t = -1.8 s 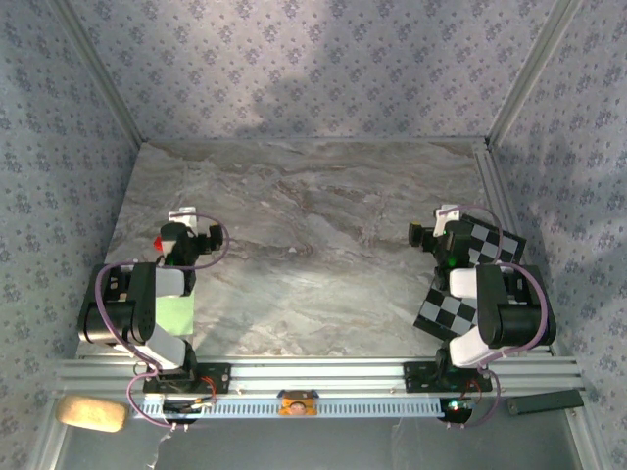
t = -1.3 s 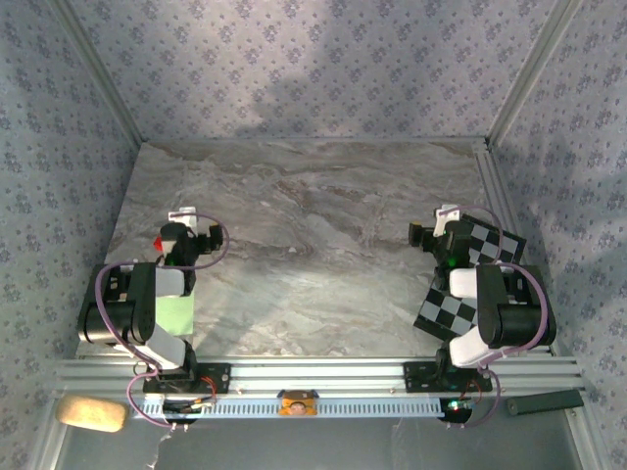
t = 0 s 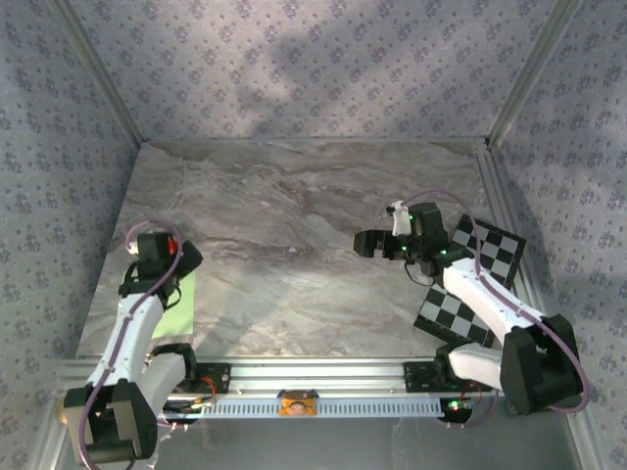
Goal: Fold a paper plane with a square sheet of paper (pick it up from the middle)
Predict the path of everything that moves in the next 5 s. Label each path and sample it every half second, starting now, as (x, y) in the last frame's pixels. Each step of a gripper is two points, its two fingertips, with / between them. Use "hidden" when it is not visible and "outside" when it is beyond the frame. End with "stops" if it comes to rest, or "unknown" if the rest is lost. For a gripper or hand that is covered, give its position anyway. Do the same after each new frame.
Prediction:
light green square paper: (157, 303) (157, 303) (174, 291) (229, 270) (235, 269) (241, 269) (265, 264) (276, 263) stops
robot's left gripper: (160, 276)/(189, 253) (177, 296)/(203, 272) (197, 286)/(221, 264) (250, 271)/(277, 253) (240, 258)/(272, 248) (232, 280)/(263, 271) (263, 276)/(293, 264) (272, 257)/(305, 253) (267, 254)/(297, 255) (267, 264)/(297, 261) (266, 255)/(297, 252)
robot's right gripper: (355, 241)/(381, 242) (342, 247)/(369, 246) (344, 245)/(373, 245) (352, 238)/(382, 239) (360, 232)/(387, 239) (348, 240)/(375, 244) (357, 235)/(386, 242) (369, 233)/(393, 245) (357, 240)/(383, 249) (360, 242)/(387, 251) (362, 240)/(389, 250)

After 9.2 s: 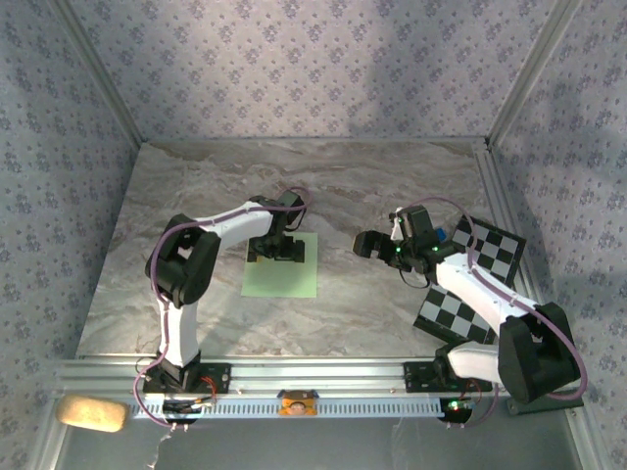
light green square paper: (281, 264) (281, 264) (282, 264) (284, 264) (289, 262) (307, 252) (321, 247) (322, 255) (320, 258) stops
robot's left gripper: (262, 261)/(294, 262) (262, 263)/(294, 263) (264, 263)/(294, 263) (271, 262)/(291, 263) (278, 257)/(292, 257) (297, 249)/(309, 246) (315, 244)/(324, 238) (313, 255)/(323, 249) (306, 260)/(318, 254) (304, 260)/(321, 255) (294, 259)/(315, 255)
robot's right gripper: (357, 246)/(385, 256) (356, 247)/(384, 256) (356, 246)/(384, 256) (356, 246)/(384, 255) (362, 240)/(391, 250) (375, 241)/(403, 254) (376, 236)/(403, 249) (363, 240)/(388, 253) stops

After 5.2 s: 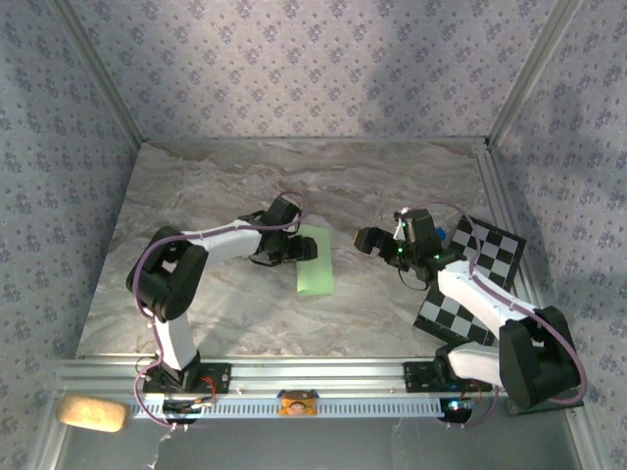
robot's right gripper: (358, 240)/(384, 252) (353, 242)/(379, 253) (346, 249)/(371, 255) (344, 247)/(370, 254) (343, 248)/(367, 256) (343, 248)/(367, 256) (343, 248)/(367, 256) (343, 249)/(368, 258) (343, 250)/(368, 259) (344, 252)/(368, 260) (342, 256)/(359, 262)

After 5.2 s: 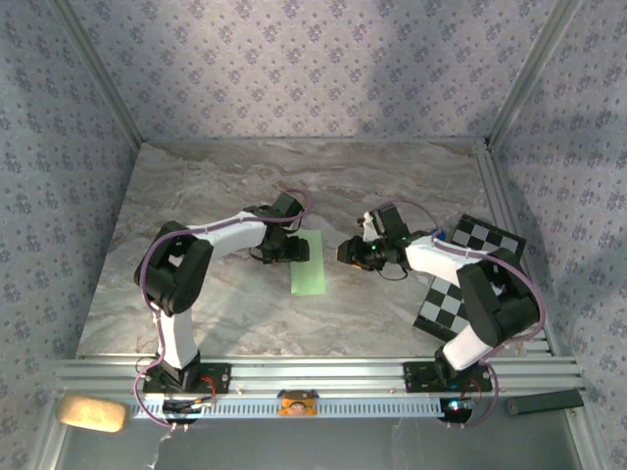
robot's left gripper: (280, 260)/(302, 258) (280, 260)/(302, 259) (280, 260)/(302, 259) (279, 260)/(302, 259) (280, 260)/(302, 259) (279, 260)/(302, 259) (281, 258)/(305, 256) (303, 241)/(303, 241) (309, 254)/(309, 254) (300, 262)/(300, 262) (302, 256)/(302, 256)
robot's right gripper: (337, 258)/(346, 261) (332, 255)/(341, 259) (325, 258)/(325, 258) (317, 258)/(317, 258) (314, 257)/(314, 257) (314, 263)/(315, 263) (318, 263)/(318, 263) stops

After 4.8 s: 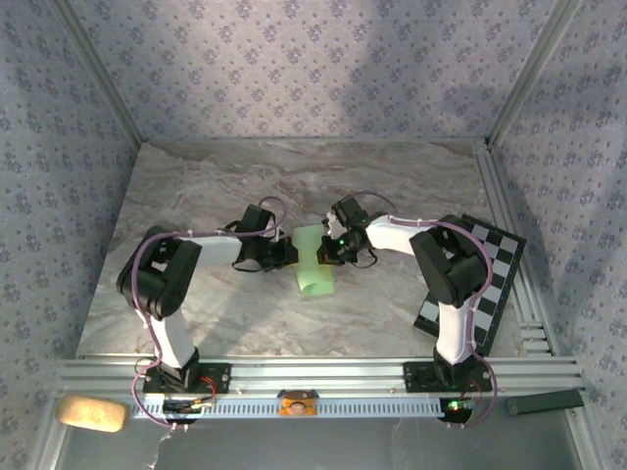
robot's left gripper: (299, 261)/(299, 261) (308, 266)/(308, 266) (304, 273)/(304, 273) (309, 279)/(310, 278) (306, 284)/(308, 283) (310, 288)/(312, 287) (310, 293)/(312, 292) (306, 300)/(308, 300) (311, 250)/(312, 249) (307, 260)/(308, 260) (308, 252)/(310, 251)

